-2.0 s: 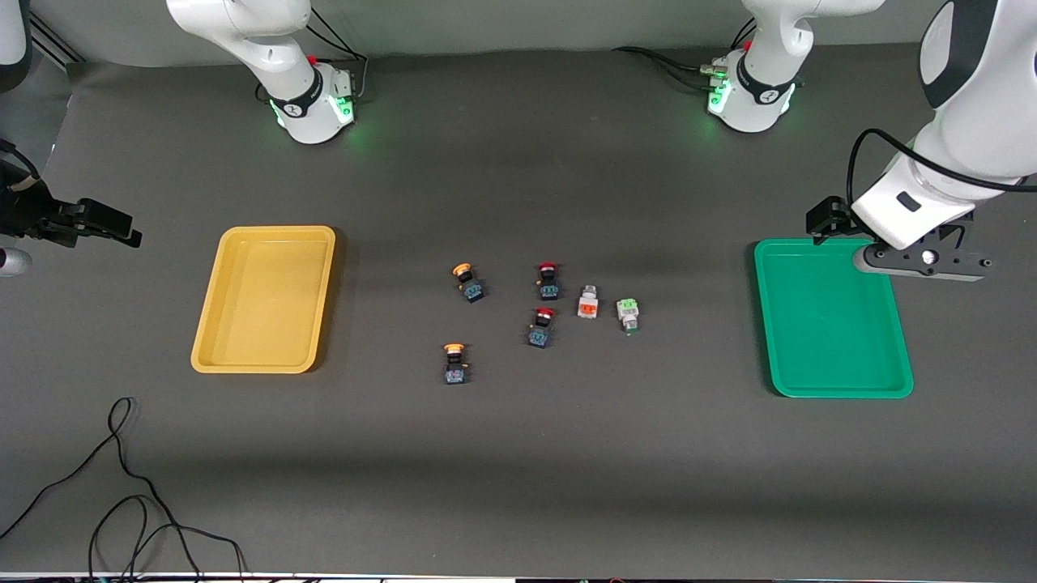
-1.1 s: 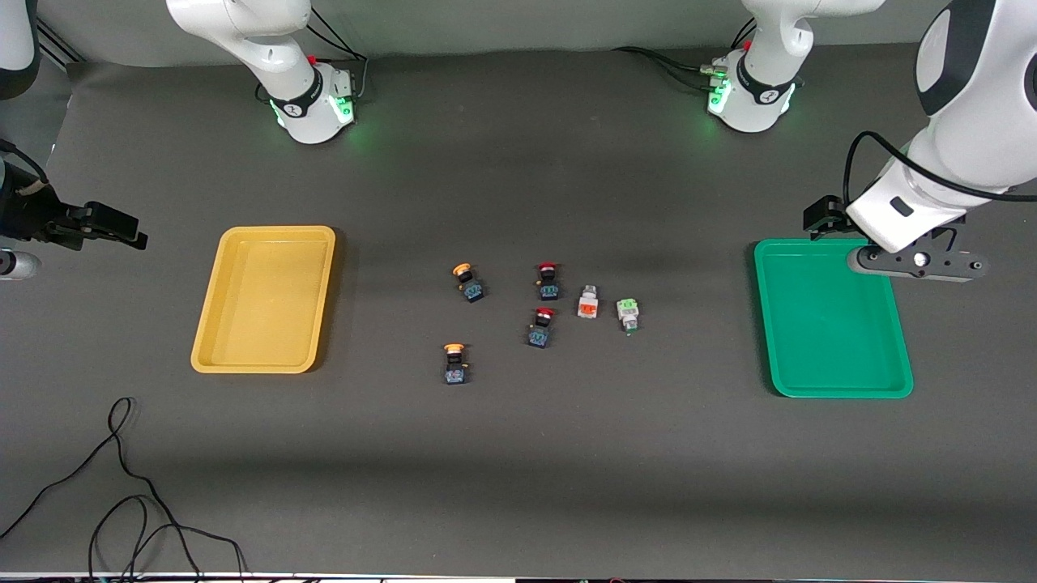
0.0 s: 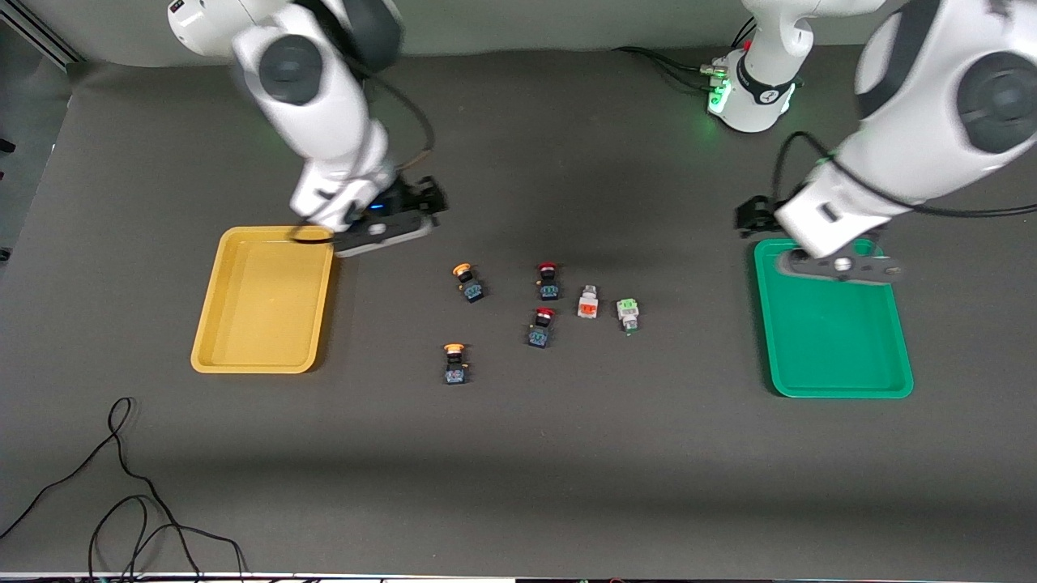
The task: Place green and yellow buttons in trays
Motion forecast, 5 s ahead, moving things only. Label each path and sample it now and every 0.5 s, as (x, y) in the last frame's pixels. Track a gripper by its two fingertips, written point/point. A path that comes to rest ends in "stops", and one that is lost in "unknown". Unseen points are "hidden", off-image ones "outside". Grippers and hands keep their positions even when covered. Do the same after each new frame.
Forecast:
yellow-capped black button: (468, 282) (468, 282) (468, 282) hidden hidden hidden (275, 283) (226, 289) (217, 296) (235, 303) (245, 306)
white and green button: (629, 314) (629, 314) hidden hidden hidden hidden hidden (898, 309) (882, 311) (860, 313) (847, 314)
robot's left gripper: (743, 233)/(802, 239) (643, 283)/(695, 285) (620, 301)/(665, 303) (615, 304)/(657, 306) (612, 308)/(650, 308) (629, 315)/(649, 316) (694, 302)/(718, 300) (846, 299)/(874, 301) (877, 307)/(902, 310) (842, 305)/(862, 305) (834, 308)/(855, 308)
robot's right gripper: (379, 238)/(432, 223) (428, 234)/(475, 215) (438, 274)/(478, 256) (455, 302)/(491, 284) (468, 305)/(483, 297) (452, 296)/(471, 290) (330, 305)/(354, 301) (185, 317)/(207, 313) (220, 318)/(238, 315) (226, 328)/(253, 323) (167, 349)/(215, 335)

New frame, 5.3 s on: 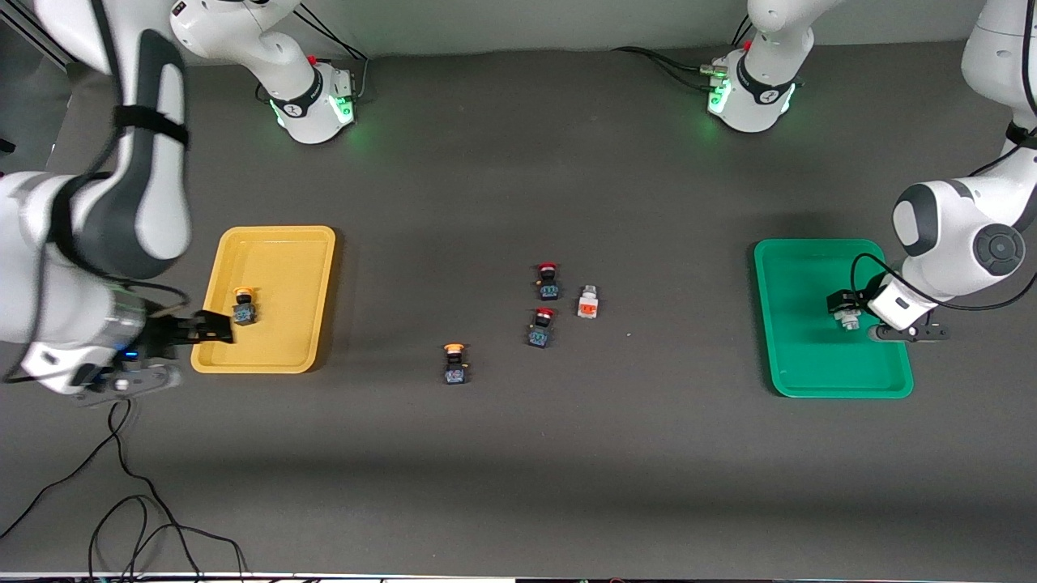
yellow-capped black button: (455, 363) (455, 363) (455, 363) (455, 363) (455, 363) (450, 361) (398, 346) (283, 320) (241, 305) (271, 300) (279, 303)
white and orange button: (588, 301) (588, 301) (588, 301) hidden hidden hidden hidden hidden hidden (770, 279) (851, 294)
robot's left gripper: (832, 310)/(866, 310) (847, 294)/(899, 296) (804, 265)/(860, 268) (657, 278)/(708, 276) (588, 304)/(634, 302) (573, 309)/(615, 311) (574, 307)/(612, 309) (587, 312)/(605, 313) (643, 312)/(664, 310) (770, 294)/(796, 293) (835, 307)/(860, 309)
robot's right gripper: (176, 352)/(230, 338) (352, 353)/(403, 345) (414, 360)/(462, 356) (427, 372)/(470, 370) (441, 373)/(467, 372) (441, 374)/(460, 373) (408, 340)/(430, 339) (266, 333)/(288, 330) (213, 310)/(231, 308) (268, 305)/(284, 305) (257, 311)/(292, 309)

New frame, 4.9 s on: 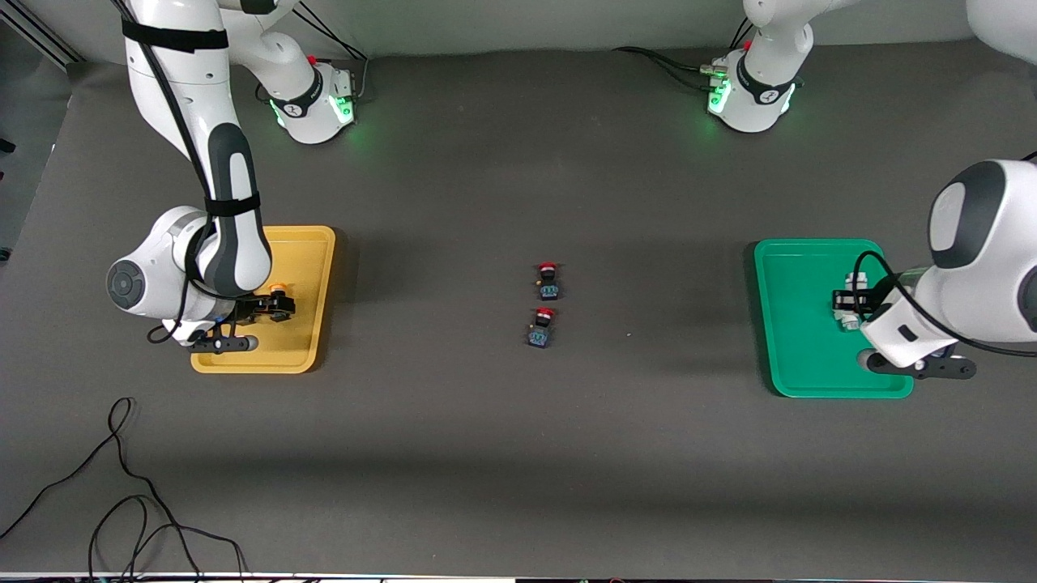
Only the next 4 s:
white and orange button: (856, 290) (828, 302) (812, 303) (805, 303) stops
robot's left gripper: (839, 303)/(865, 304) (814, 314)/(836, 316) (789, 308)/(809, 310) (794, 309)/(813, 311) (800, 309)/(844, 313) (866, 268)/(928, 268) (878, 225)/(950, 227) (884, 229)/(954, 235) (897, 239)/(967, 247)
robot's right gripper: (260, 310)/(290, 309) (235, 319)/(275, 313) (186, 314)/(235, 301) (161, 295)/(218, 281) (142, 278)/(202, 266) (115, 249)/(173, 240) (85, 238)/(146, 233) (83, 239)/(144, 240) (82, 239)/(142, 241)

